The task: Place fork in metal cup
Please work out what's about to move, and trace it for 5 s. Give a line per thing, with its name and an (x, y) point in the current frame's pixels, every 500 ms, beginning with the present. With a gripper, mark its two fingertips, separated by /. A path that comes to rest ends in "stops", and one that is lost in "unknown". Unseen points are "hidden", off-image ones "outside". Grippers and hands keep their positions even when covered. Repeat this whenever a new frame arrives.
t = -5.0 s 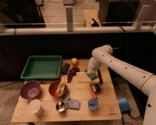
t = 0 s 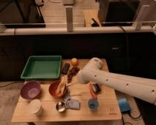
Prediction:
metal fork: (76, 83) (72, 83) (68, 84) (64, 85) (60, 85) (56, 86) (52, 87) (50, 89) (52, 103) (56, 105) (58, 105)
robot's right gripper: (78, 80)/(77, 79) (76, 81)/(75, 80) (72, 82)/(71, 81) (68, 82)/(67, 81) (63, 82)/(62, 81) (59, 82)/(58, 81) (55, 82)/(54, 81) (53, 85)/(52, 84) (56, 97)/(55, 95) (61, 100)/(60, 99) (62, 99)/(60, 98)

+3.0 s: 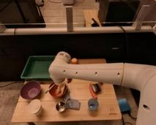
metal fork: (52, 87) (50, 89) (52, 103) (56, 105) (58, 105) (57, 108) (57, 110) stops
robot's right gripper: (55, 82)/(54, 81) (53, 85)/(52, 84) (56, 97)/(55, 95) (61, 100)/(60, 99) (62, 99)/(60, 98) (60, 103)/(58, 102) (60, 104)/(59, 103) (62, 105)/(58, 102) (67, 107)/(54, 99) (67, 107)/(52, 97) (66, 107)/(51, 96)

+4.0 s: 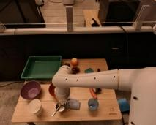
robot's right gripper: (67, 107)/(54, 99) (67, 107)/(52, 97) (66, 107)/(51, 96) stops

